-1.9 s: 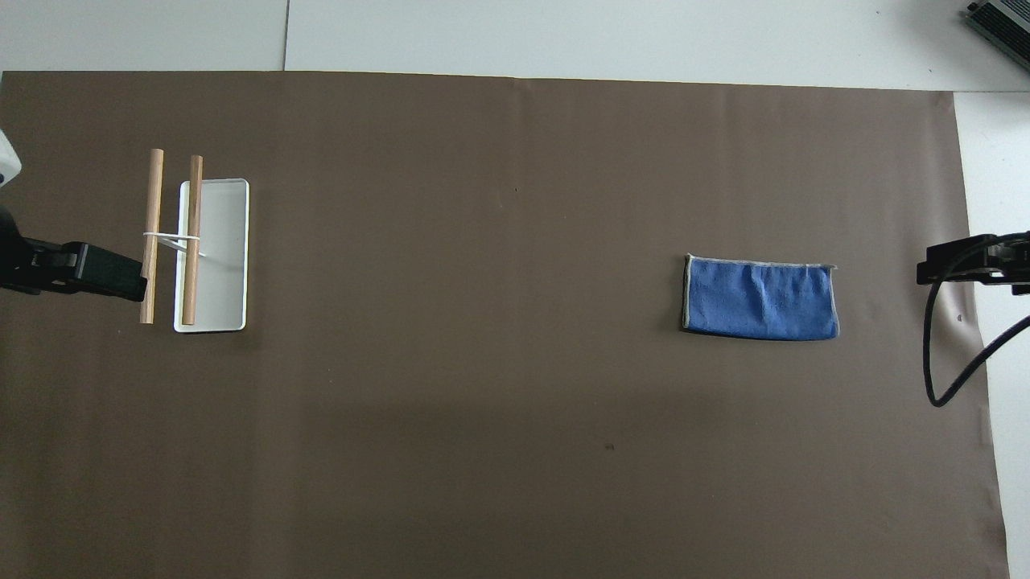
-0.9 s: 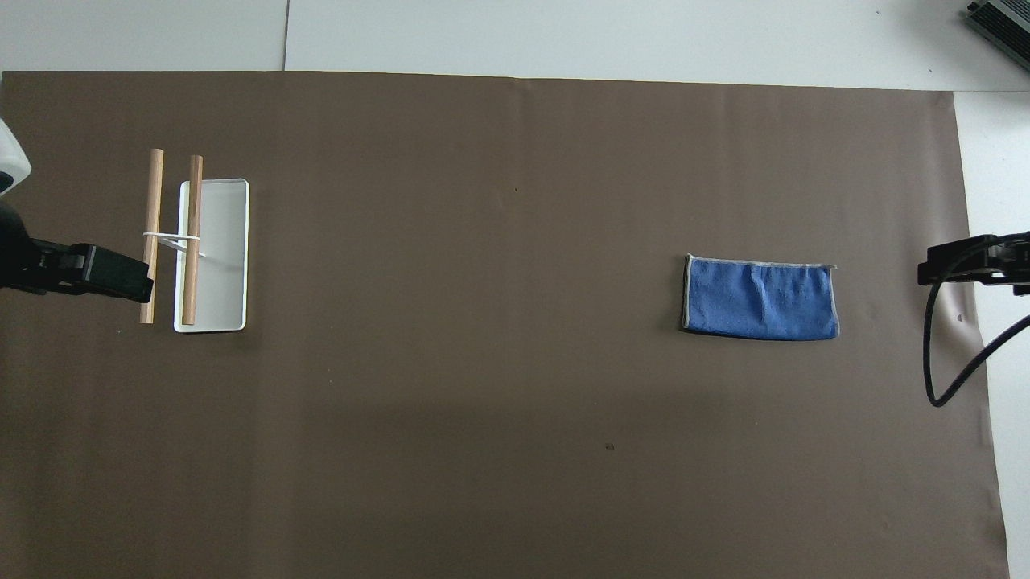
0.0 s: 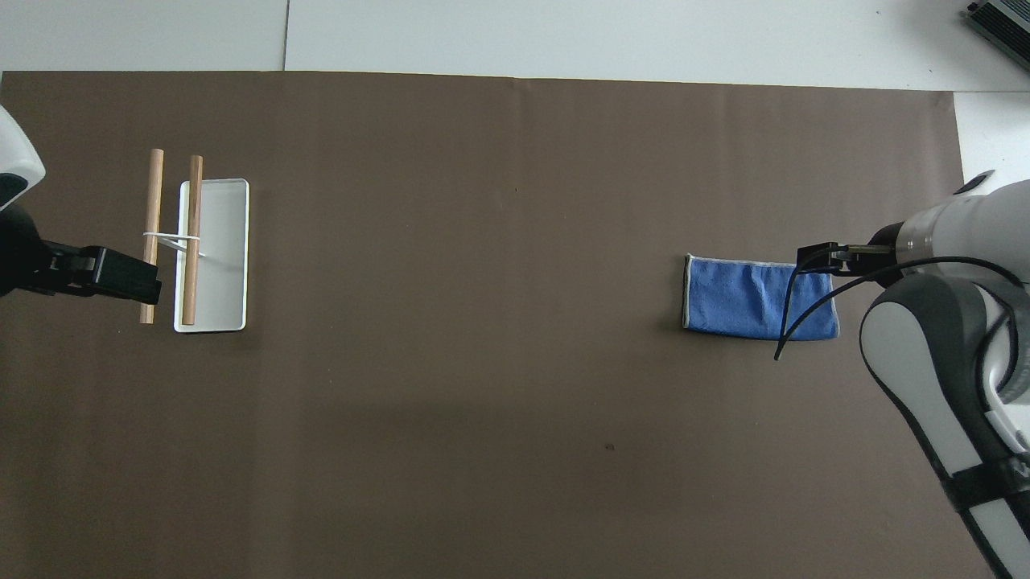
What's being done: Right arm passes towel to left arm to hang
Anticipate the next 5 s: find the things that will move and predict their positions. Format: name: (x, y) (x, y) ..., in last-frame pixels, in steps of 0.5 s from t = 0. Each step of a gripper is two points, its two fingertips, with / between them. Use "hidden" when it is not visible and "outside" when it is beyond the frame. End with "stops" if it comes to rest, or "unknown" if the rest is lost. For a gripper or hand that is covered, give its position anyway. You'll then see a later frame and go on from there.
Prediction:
blue towel: (760, 299) (760, 299) (760, 299) (758, 297) (754, 292) (718, 267) (652, 247) (576, 237) (520, 237) (474, 242) (470, 244)
robot's left gripper: (151, 292)/(54, 283) (157, 288)/(62, 279) (157, 288)/(62, 279) (159, 284)/(63, 276) (167, 280)/(72, 271) (169, 274)/(73, 267) (215, 239)/(131, 257) (279, 213)/(223, 258) (341, 204)/(309, 259) (398, 220)/(381, 279) (425, 229)/(426, 286)
robot's right gripper: (870, 274)/(804, 267) (815, 274)/(758, 267) (796, 284)/(742, 279) (783, 283)/(743, 282) (745, 276)/(743, 276) (717, 246)/(715, 246) (658, 228)/(656, 228) (582, 214)/(581, 213) (517, 218)/(516, 216) (489, 222)/(489, 220) (489, 222)/(488, 220)

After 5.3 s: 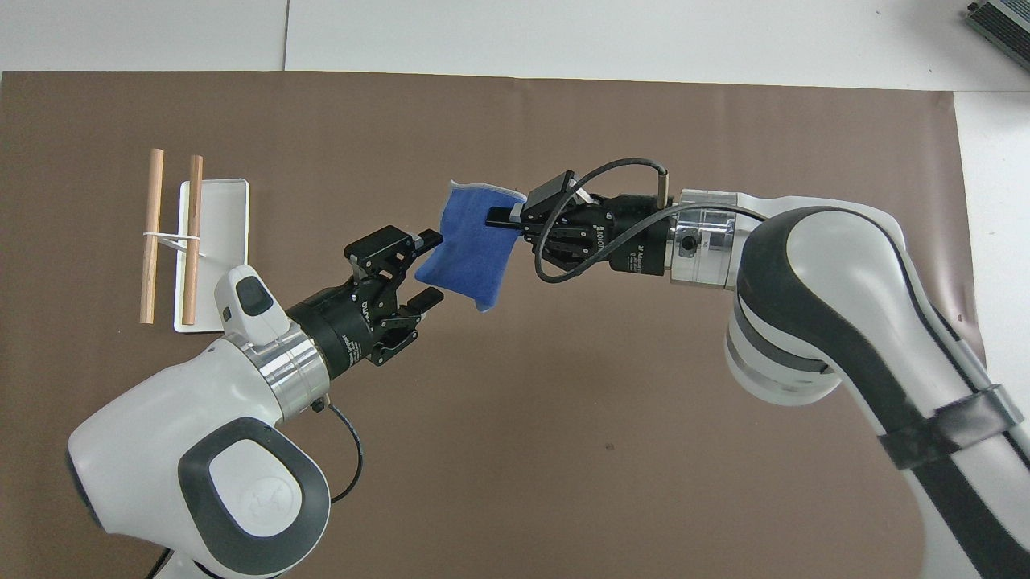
blue towel: (470, 244) (470, 243) (454, 246) (423, 246) (385, 229) (338, 225) (202, 209) (165, 219) stops
robot's left gripper: (433, 232)/(435, 286) (436, 232)/(437, 236) (430, 225)/(430, 226) (401, 209)/(401, 210) (295, 171)/(296, 173) (184, 159)/(185, 161) (104, 170)/(105, 171) (83, 192)/(84, 193) (55, 204)/(56, 206) (27, 188)/(74, 230) (14, 175)/(64, 231)
robot's right gripper: (489, 222)/(488, 220) (489, 224)/(488, 221) (499, 235)/(493, 221) (601, 239)/(554, 215) (714, 210)/(650, 203) (842, 223)/(767, 216) (991, 260)/(902, 245) (995, 279)/(905, 263) stops

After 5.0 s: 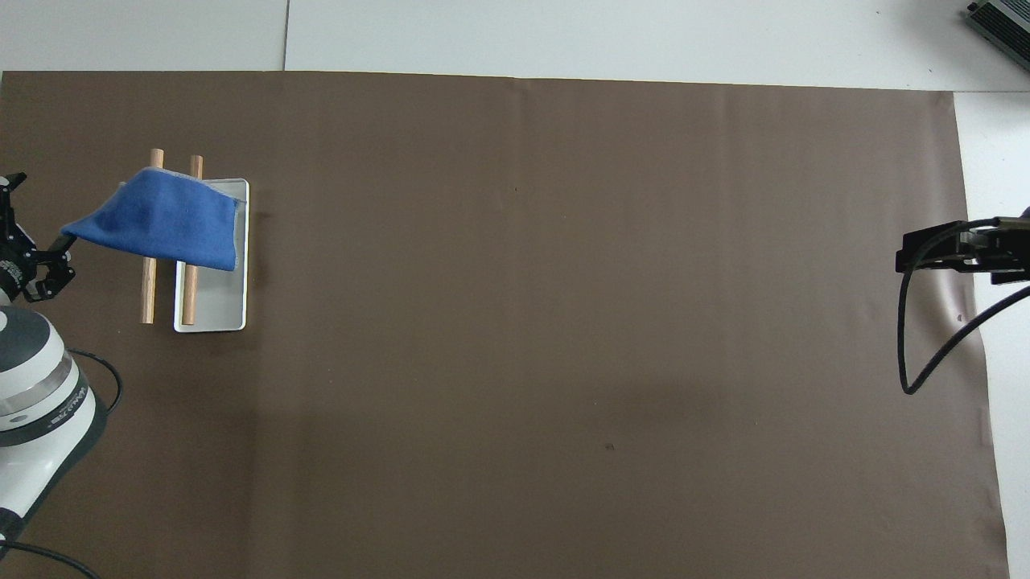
blue towel: (159, 219) (185, 219) stops
robot's left gripper: (14, 175)/(64, 231) (18, 163)/(34, 220) (111, 93)/(89, 139) (217, 78)/(177, 110) (282, 88)/(239, 110) (306, 153)/(249, 159) (230, 211)/(153, 201) (147, 247)/(56, 235) (116, 261)/(22, 252) (103, 269)/(9, 261) (92, 275)/outside
robot's right gripper: (996, 277)/(906, 265) (995, 278)/(905, 266) (994, 278)/(904, 266) (988, 285)/(899, 273) (999, 300)/(908, 288) stops

